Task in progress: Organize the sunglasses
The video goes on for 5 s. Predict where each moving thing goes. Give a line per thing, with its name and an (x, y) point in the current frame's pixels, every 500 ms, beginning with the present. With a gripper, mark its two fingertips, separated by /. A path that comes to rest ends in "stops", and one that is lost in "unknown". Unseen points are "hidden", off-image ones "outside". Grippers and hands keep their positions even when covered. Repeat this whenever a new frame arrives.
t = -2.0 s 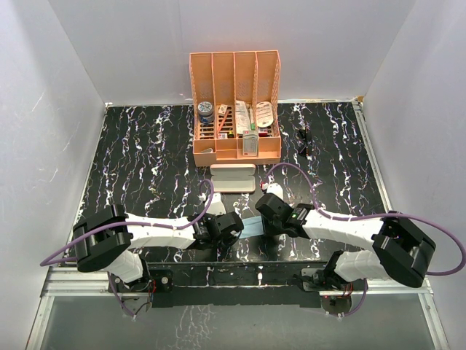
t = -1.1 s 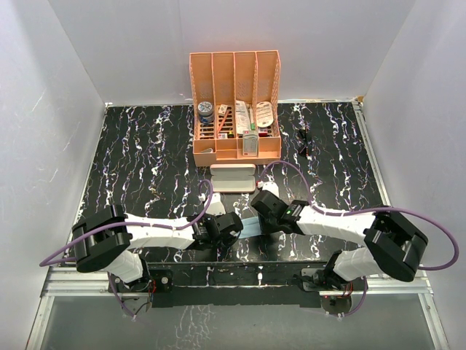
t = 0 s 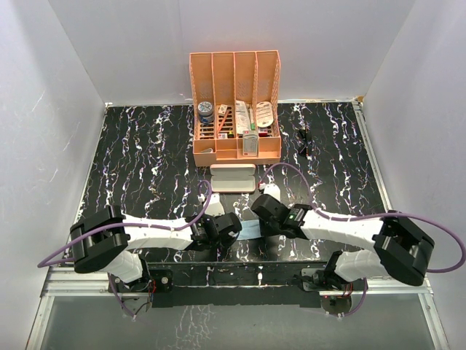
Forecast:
light blue cleaning cloth: (248, 230) (242, 225) (232, 214) (230, 201) (231, 190) (231, 184) (232, 181) (232, 179) stops
robot's left gripper: (229, 234)/(230, 234) (222, 226)/(224, 226) (218, 215)/(219, 215) (214, 203)/(215, 203) (216, 188)/(217, 188) (215, 185)/(216, 185) (216, 180)/(217, 180) (217, 179)/(218, 179) stops
robot's right gripper: (262, 229)/(263, 229) (257, 224)/(258, 224) (244, 210)/(246, 209) (246, 199)/(247, 199) (244, 186)/(245, 186) (245, 181)/(246, 181) (245, 178)/(246, 178) (246, 175)/(247, 175) (245, 176)/(246, 176) (245, 172)/(246, 172) (244, 172)/(245, 172)

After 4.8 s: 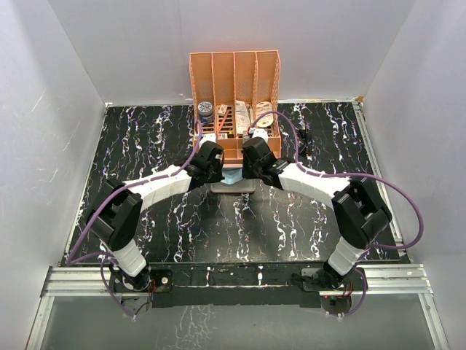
robot's left gripper: (217, 175)/(218, 175) (217, 179)/(218, 179) (218, 179)/(219, 179) (216, 181)/(217, 180) (217, 183)/(218, 182) stops
robot's right gripper: (244, 170)/(245, 170) (244, 172)/(245, 172) (245, 178)/(246, 178) (245, 179)/(246, 179) (247, 183)/(248, 183) (248, 183)/(249, 183) stops

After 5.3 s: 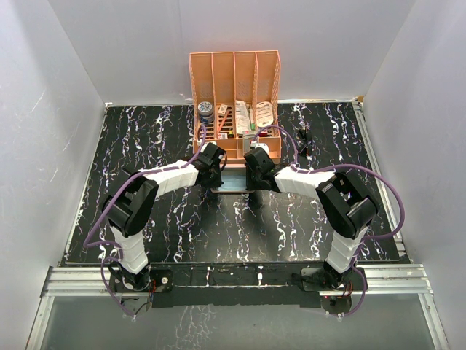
robot's left gripper: (214, 185)/(216, 185) (213, 186)/(216, 185) (212, 184)/(215, 184) (214, 182)/(215, 182) (223, 179)/(224, 179) (221, 183)/(222, 183) (220, 183)/(221, 183) (220, 183)/(221, 183) (220, 183)/(221, 183) (219, 184)/(220, 184) (213, 185)/(214, 185)

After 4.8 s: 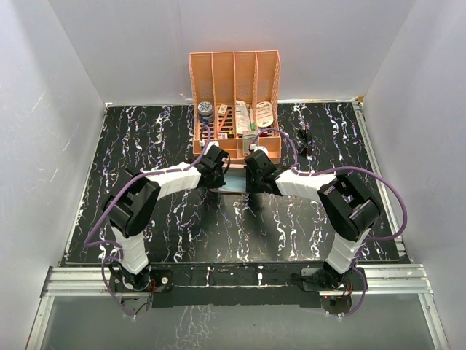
robot's left gripper: (216, 185)/(217, 184) (211, 186)/(212, 186) (210, 182)/(211, 182) (212, 186)/(213, 186) (215, 183)/(216, 183) (208, 181)/(219, 180) (205, 183)/(218, 183) (204, 184)/(217, 184) stops
robot's right gripper: (248, 188)/(249, 188) (249, 189)/(250, 189) (250, 187)/(251, 187) (250, 183)/(251, 183) (253, 182)/(255, 182) (284, 166)/(287, 167) (298, 146)/(301, 147) (304, 150)/(308, 152) (306, 142)/(310, 144) stops

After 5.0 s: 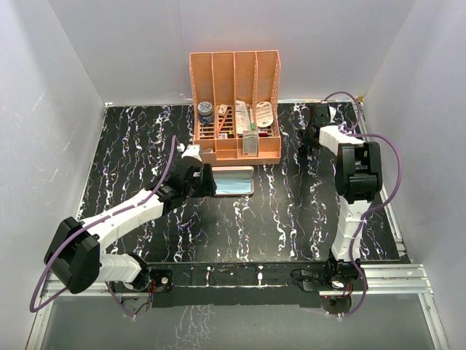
light blue cleaning cloth: (232, 186) (232, 186) (232, 186) (232, 186) (232, 186) (232, 186) (232, 186) (237, 185) (245, 183) (252, 182) (252, 183)
pink glasses case: (232, 181) (232, 181) (232, 181) (232, 181) (232, 181) (232, 181) (232, 181) (236, 181) (242, 179) (249, 179) (249, 179)
black sunglasses: (304, 142) (305, 142) (306, 149) (304, 156) (300, 159) (297, 161) (294, 162) stops
robot's left gripper: (202, 187)/(215, 186) (202, 187)/(215, 186) (199, 185)/(212, 184) (190, 178)/(204, 176) (193, 188)/(201, 187) (199, 191)/(203, 191) (203, 189)/(204, 189) (214, 195)/(214, 194) (223, 200)/(224, 200) (233, 198)/(233, 198) (230, 202)/(231, 202)
robot's right gripper: (307, 143)/(311, 145) (308, 144)/(309, 145) (308, 149)/(309, 150) (305, 157)/(306, 158) (301, 161)/(302, 162) (298, 162)/(299, 162) (296, 165)/(297, 165) stops

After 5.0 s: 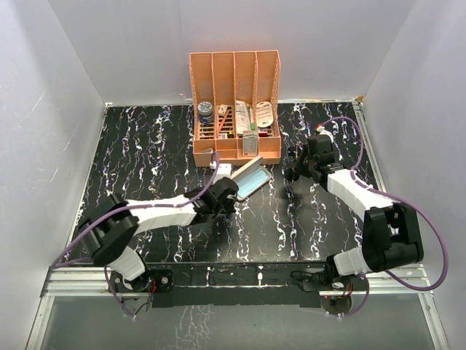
black sunglasses: (292, 165) (291, 165) (290, 165) (290, 168) (289, 170) (287, 171) (275, 173) (266, 178) (261, 181) stops
robot's left gripper: (230, 202)/(231, 202) (212, 182)/(213, 182) (215, 179)/(217, 179) (223, 172)/(224, 172) (231, 179)/(232, 179) (242, 186)/(242, 187) (244, 189)/(245, 189) stops
robot's right gripper: (294, 167)/(296, 167) (293, 167)/(294, 168) (293, 170)/(294, 170) (293, 173)/(295, 173) (291, 173)/(292, 173) (289, 173)/(290, 174) (278, 176)/(279, 177) (266, 181)/(267, 181) (261, 183)/(263, 183) stops

